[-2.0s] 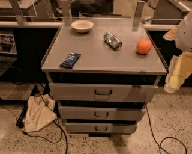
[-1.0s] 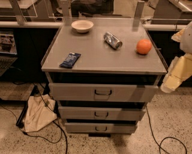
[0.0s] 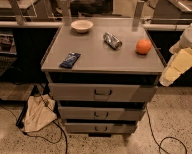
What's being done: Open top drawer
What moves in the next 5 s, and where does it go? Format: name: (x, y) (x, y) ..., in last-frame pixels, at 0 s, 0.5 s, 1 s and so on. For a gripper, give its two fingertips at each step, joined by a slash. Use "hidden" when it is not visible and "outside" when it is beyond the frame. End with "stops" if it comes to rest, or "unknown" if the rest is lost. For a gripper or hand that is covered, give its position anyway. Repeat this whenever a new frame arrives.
robot gripper: (163, 83)/(170, 51) (161, 87)/(171, 54) (157, 97)/(175, 66) (142, 105)/(165, 84) (138, 105)/(155, 92) (144, 100)/(146, 98) (145, 99)/(147, 97) (138, 104)/(140, 101) (133, 100)/(134, 98) (131, 95)/(132, 93) (131, 91)/(132, 89)

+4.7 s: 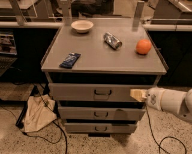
gray top drawer: (103, 91) (103, 91) (103, 91) (103, 91) (103, 91) (103, 91) (103, 92) (103, 93) (103, 93) (103, 95) (103, 97)
robot gripper: (131, 93)/(132, 91) (131, 90)/(132, 88) (130, 88)/(131, 85) (129, 85)/(130, 82) (128, 83)/(129, 81) (129, 83)/(130, 81) (128, 84)/(130, 81) (128, 84)/(129, 82) (128, 85)/(129, 82) (130, 87)/(131, 84) (135, 89)/(136, 87)

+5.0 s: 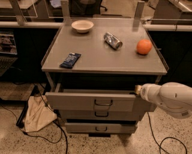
gray top drawer: (103, 97) (103, 98) (103, 100) (103, 102) (103, 103) (103, 104) (103, 104) (103, 104) (103, 105) (103, 106) (103, 107)
robot gripper: (135, 89)/(136, 87) (134, 91)/(136, 88) (138, 94)/(139, 92) (143, 99)/(144, 96) (148, 100)/(149, 97) (149, 100)/(151, 97) (145, 102)/(146, 99) (145, 103)/(147, 100) (145, 104)/(147, 102) (147, 106)/(148, 103) (149, 107)/(150, 104)

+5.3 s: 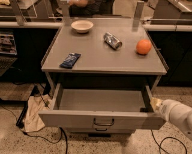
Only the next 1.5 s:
robot gripper: (151, 102)/(152, 99) (159, 95)/(161, 92) (161, 94)/(164, 91) (161, 94)/(164, 91)

